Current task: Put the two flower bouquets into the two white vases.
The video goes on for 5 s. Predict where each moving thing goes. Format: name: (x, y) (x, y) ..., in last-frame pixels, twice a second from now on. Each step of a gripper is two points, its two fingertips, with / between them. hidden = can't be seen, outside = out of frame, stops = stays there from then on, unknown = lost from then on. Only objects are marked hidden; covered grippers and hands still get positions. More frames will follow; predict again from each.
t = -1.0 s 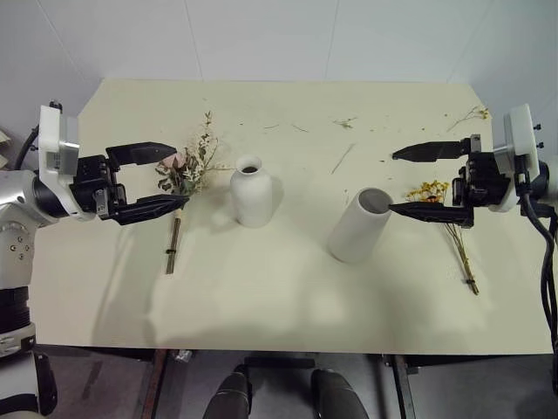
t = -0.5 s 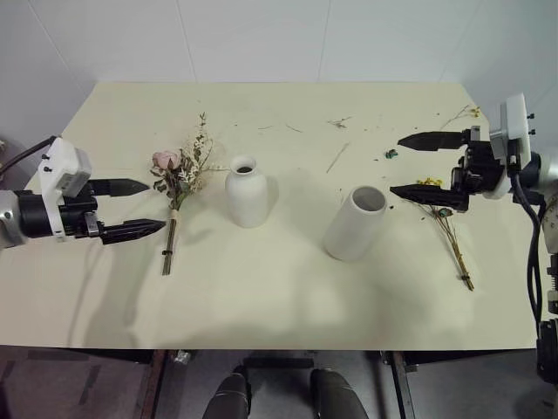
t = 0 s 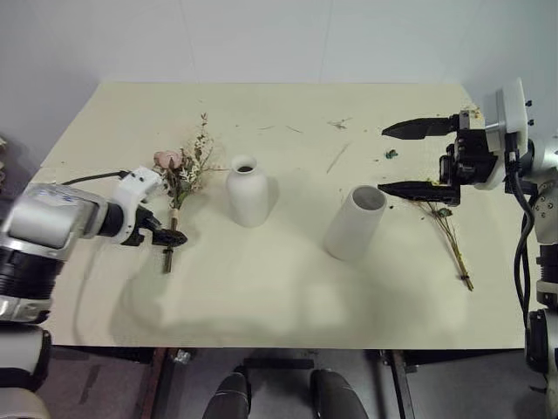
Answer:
pink rose bouquet: (180, 182) (192, 183) (206, 185) (192, 86) (188, 6) (223, 20) (235, 47) (251, 70) (266, 93) (264, 99) (258, 100)
yellow flower bouquet: (439, 218) (439, 218) (439, 218) (439, 218) (439, 218) (439, 218) (439, 218) (439, 218) (439, 218) (437, 217) (437, 199)
left gripper: (177, 218)/(187, 239) (182, 221)/(189, 232) (181, 223)/(184, 227) (194, 148)/(197, 151) (215, 58)/(219, 60) (247, 93)/(250, 96) (246, 121)/(250, 128) (227, 138)/(231, 164) (208, 155)/(213, 200) (203, 171)/(213, 221) (202, 169)/(216, 219)
right gripper: (381, 133)/(378, 186) (376, 147)/(372, 202) (375, 154)/(371, 210) (383, 160)/(376, 214) (381, 164)/(369, 215) (384, 159)/(369, 210) (395, 160)/(377, 208) (432, 172)/(411, 207) (470, 184)/(446, 207) (467, 216)/(445, 235) (448, 218)/(444, 223)

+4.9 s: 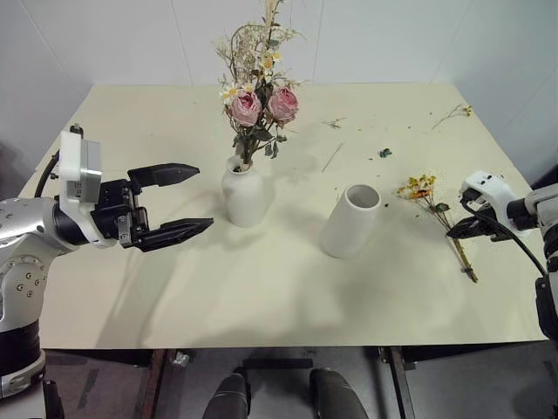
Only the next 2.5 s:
yellow flower bouquet: (438, 214) (433, 103) (419, 63) (400, 92) (382, 124) (364, 157)
left gripper: (201, 170)/(214, 220) (211, 165)/(223, 210) (219, 164)/(230, 206) (215, 165)/(226, 208) (199, 176)/(210, 217) (184, 186)/(194, 226)
right gripper: (450, 230)/(446, 235) (436, 144)/(432, 148) (412, 113)/(408, 118) (400, 132)/(396, 142) (409, 144)/(403, 169) (417, 157)/(410, 195)

